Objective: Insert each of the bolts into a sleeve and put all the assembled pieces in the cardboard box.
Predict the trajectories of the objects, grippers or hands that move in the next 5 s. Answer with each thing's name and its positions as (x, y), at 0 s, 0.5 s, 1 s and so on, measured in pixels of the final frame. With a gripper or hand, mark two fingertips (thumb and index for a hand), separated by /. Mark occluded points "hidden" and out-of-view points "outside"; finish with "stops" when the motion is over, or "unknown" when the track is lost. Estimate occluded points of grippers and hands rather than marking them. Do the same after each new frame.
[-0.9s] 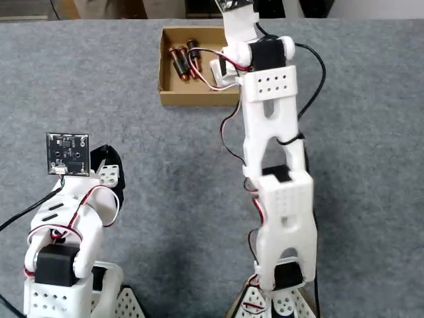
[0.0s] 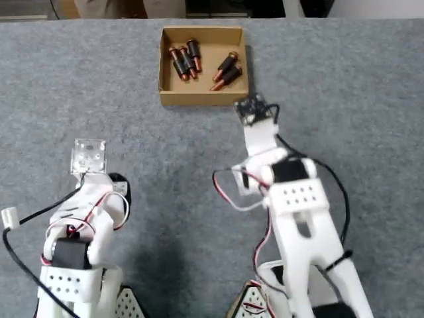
left gripper: (118, 176)/(111, 176) (126, 216)/(118, 215) (126, 217)/(118, 216) (117, 207)/(109, 206) (113, 209)/(106, 207) stops
right gripper: (244, 166)/(254, 166) (242, 188)/(250, 187) (242, 191)/(249, 189) (243, 201)/(250, 199) stops
human hand: outside outside outside outside (176, 28)/(185, 27) (186, 63)/(192, 63) outside outside outside outside outside

